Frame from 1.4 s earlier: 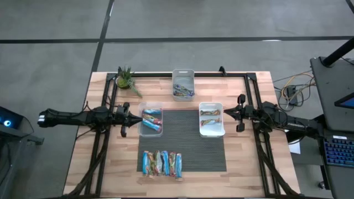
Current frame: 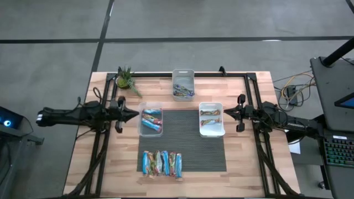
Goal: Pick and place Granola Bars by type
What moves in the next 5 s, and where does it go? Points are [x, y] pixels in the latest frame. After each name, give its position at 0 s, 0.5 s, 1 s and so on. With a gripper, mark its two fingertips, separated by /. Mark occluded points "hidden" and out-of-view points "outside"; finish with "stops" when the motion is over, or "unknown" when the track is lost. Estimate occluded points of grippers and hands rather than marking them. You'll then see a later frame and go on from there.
robot's left gripper: [140, 113]/[140, 113] [142, 107]/[142, 107] [150, 113]/[150, 113] [151, 125]/[151, 125] [145, 140]/[145, 140] [138, 151]/[138, 151] [141, 155]/[141, 155] stops

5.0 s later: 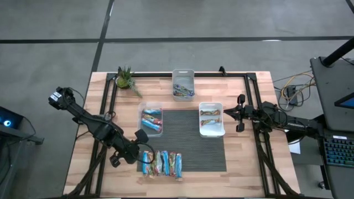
robot's left gripper: [140, 156]/[140, 156] [140, 156]/[140, 156] [140, 156]/[140, 156] [140, 156]/[140, 156] [140, 156]/[140, 156] [140, 156]/[140, 156] [140, 156]/[140, 156] [141, 156]/[141, 156] [141, 167]/[141, 167] [143, 171]/[140, 172] [146, 168]/[139, 170]

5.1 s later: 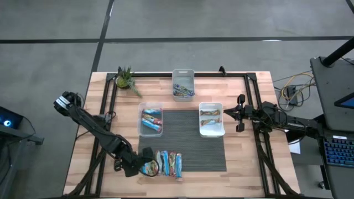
blue granola bar: [145, 164] [145, 164] [145, 164] [146, 165] [146, 165] [146, 165] [145, 165] [145, 165] [146, 164] [150, 159] [162, 143]
robot's left gripper: [145, 167]/[139, 169] [147, 165]/[141, 167] [149, 163]/[143, 166] [150, 164]/[144, 166] [150, 164]/[144, 165] [149, 164]/[146, 165] [148, 163]/[145, 164] [148, 164]/[145, 164] [149, 164]/[147, 164] [153, 154]/[151, 156] [162, 135]/[161, 137]

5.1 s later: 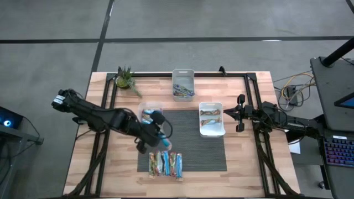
blue granola bar: [164, 139] [175, 128] [185, 121] [194, 111] [201, 112] [211, 122] [215, 123] [213, 119] [211, 116] stops
robot's left gripper: [165, 134]/[164, 135] [175, 123]/[174, 125] [186, 116]/[186, 118] [197, 106]/[197, 108] [205, 108]/[205, 110] [213, 120]/[213, 122] [216, 122]/[216, 124] [214, 118]/[214, 119] [212, 114]/[212, 116] stops

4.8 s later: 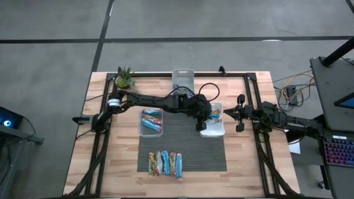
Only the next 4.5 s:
blue granola bar: [211, 117] [210, 122] [210, 127] stops
robot's left gripper: [211, 114]/[212, 116] [210, 114]/[211, 117] [210, 113]/[211, 117] [208, 119]/[208, 119] [197, 124]/[197, 124] [180, 137]/[180, 137] [161, 144]/[161, 144] [144, 152]/[144, 152] [146, 158]/[146, 158] [151, 163]/[151, 163]

